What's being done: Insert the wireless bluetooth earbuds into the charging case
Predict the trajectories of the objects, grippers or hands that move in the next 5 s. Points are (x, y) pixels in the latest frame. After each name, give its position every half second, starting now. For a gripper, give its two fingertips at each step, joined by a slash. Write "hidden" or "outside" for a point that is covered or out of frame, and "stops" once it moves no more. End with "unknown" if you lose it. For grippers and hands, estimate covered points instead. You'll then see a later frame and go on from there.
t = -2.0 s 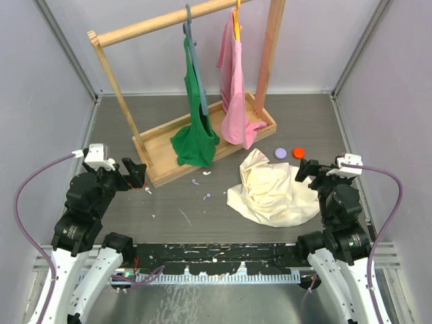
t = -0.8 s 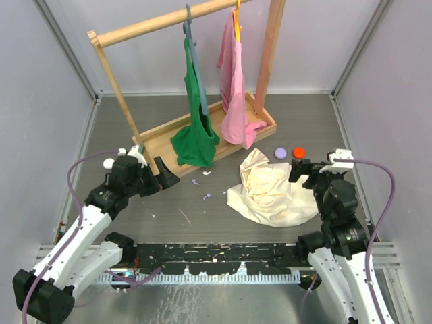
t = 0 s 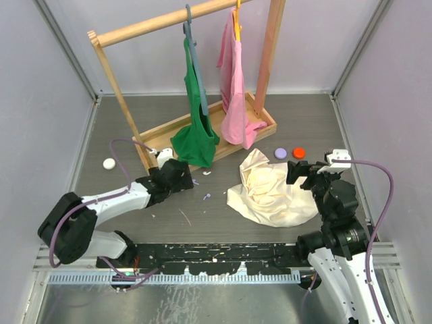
wooden clothes rack: (187, 94) (183, 85) (180, 76) stops
green tank top on hanger: (196, 113) (191, 99) (185, 84) (182, 84) stops
pink shirt on hanger: (236, 89) (230, 85) (223, 79) (220, 75) stops
cream cloth: (273, 192) (273, 192) (273, 192) (273, 192) (273, 192) (273, 192) (274, 195) (288, 201) (308, 205) (328, 209) (331, 212)
robot's left gripper: (167, 184)/(189, 179) (168, 169)/(190, 167) (164, 150)/(184, 145) (163, 147)/(183, 141) (159, 157)/(179, 148) (141, 163)/(164, 156) (114, 162)/(141, 159) (112, 165)/(140, 161) stops
robot's right gripper: (289, 161)/(316, 162) (289, 162)/(316, 162) (289, 162)/(316, 162) (285, 163)/(312, 162) (266, 164)/(288, 164) (238, 170)/(259, 171) (237, 178)/(257, 183) (259, 190)/(280, 198) (285, 183)/(304, 197) (319, 180)/(334, 199) (317, 164)/(335, 181)

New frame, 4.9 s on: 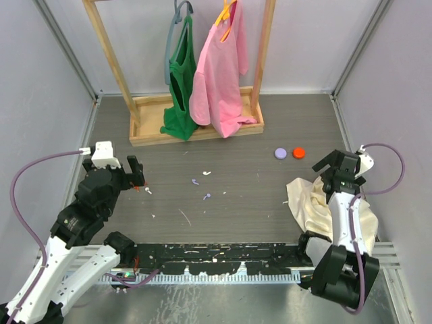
orange charging case: (298, 153) (298, 153) (298, 153) (298, 153) (298, 153) (294, 160) (274, 160) hidden (222, 169) (210, 176) (206, 178)
robot's left gripper: (114, 166)/(142, 164) (110, 166)/(139, 163) (114, 166)/(142, 164) (117, 167)/(145, 165) (118, 167)/(145, 165) (119, 167)/(147, 166) (125, 167)/(151, 167) (147, 171)/(170, 170) (172, 172)/(191, 168) (183, 174)/(198, 168) (195, 175)/(205, 171)
robot's right gripper: (320, 168)/(338, 187) (290, 156)/(312, 164) (293, 149)/(314, 156) (291, 152)/(308, 156) (292, 151)/(305, 154) (289, 157)/(301, 160) (270, 157)/(283, 159) (236, 163)/(249, 161) (216, 170)/(227, 165) (204, 181)/(213, 173) (199, 183)/(207, 173)

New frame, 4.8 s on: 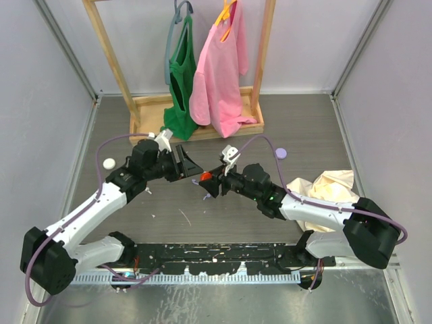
robot's left gripper: (192, 174)/(202, 170) (200, 178)/(208, 176) (203, 177)/(206, 177) (200, 175)/(203, 175) (196, 172)/(200, 174) (203, 168)/(205, 172) (207, 169)/(208, 173) stops
robot's right gripper: (200, 183)/(209, 173) (198, 182)/(207, 172) (199, 183)/(208, 172) (197, 187)/(211, 169) (205, 183)/(214, 165) (208, 190)/(210, 169) (205, 188)/(204, 170) (204, 186)/(203, 176) (203, 185)/(202, 175) stops

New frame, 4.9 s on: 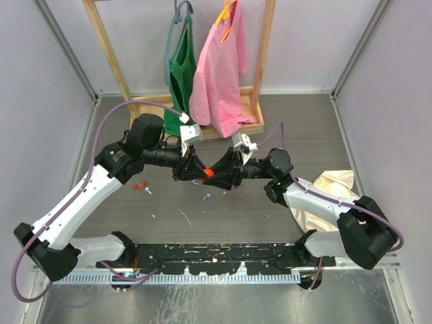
orange charging case: (207, 175) (208, 175) (207, 175) (207, 175) (208, 174) (208, 174) (209, 173) (206, 175) (205, 175) (210, 177) (214, 182)
robot's left gripper: (207, 172)/(208, 176) (207, 172)/(208, 176) (207, 171)/(208, 176) (204, 169)/(206, 178) (203, 171)/(206, 179) (203, 169)/(206, 177) (199, 162)/(207, 176) (192, 155)/(204, 169) (186, 151)/(201, 166) (161, 161)/(185, 168) (139, 177)/(163, 171)
robot's right gripper: (203, 182)/(202, 174) (203, 183)/(202, 174) (203, 181)/(202, 175) (203, 182)/(203, 175) (203, 182)/(203, 175) (204, 182)/(203, 176) (204, 182)/(203, 176) (203, 185)/(202, 179) (203, 183)/(202, 177) (208, 184)/(208, 176) (214, 189)/(214, 182)

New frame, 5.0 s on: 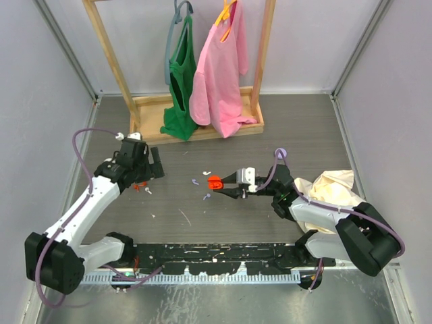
robot's left gripper: (138, 178)/(161, 171) (126, 184)/(142, 174) (136, 183)/(145, 177) (143, 183)/(148, 179) (149, 180)/(155, 174) (141, 181)/(154, 172) (144, 185)/(156, 178) (146, 189)/(157, 183) (146, 183)/(152, 180) stops

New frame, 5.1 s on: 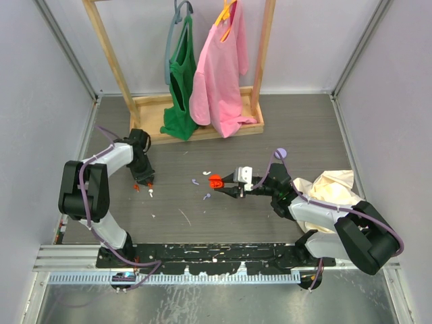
orange charging case: (216, 182) (217, 177) (218, 173) (218, 168) (218, 163) (219, 161) (220, 160) (220, 160) (220, 160) (220, 162) (222, 165)
orange earbud: (150, 184) (161, 175) (172, 165) (183, 157) (193, 153) (208, 156) (215, 158) hidden hidden hidden hidden
robot's left gripper: (148, 185)/(151, 183) (153, 177)/(155, 175) (167, 158)/(169, 157) (181, 152)/(183, 151) (190, 148)/(192, 149) (206, 152)/(207, 153) (214, 156)/(216, 157) (215, 156)/(216, 158) (211, 156)/(217, 163) (194, 155)/(207, 160) (171, 163)/(189, 165)
robot's right gripper: (215, 189)/(215, 182) (215, 189)/(216, 182) (215, 182)/(216, 175) (216, 175)/(218, 169) (215, 170)/(217, 163) (214, 168)/(216, 162) (214, 168)/(217, 161) (214, 167)/(217, 160) (214, 167)/(217, 160) (216, 169)/(219, 162) (219, 174)/(221, 167)

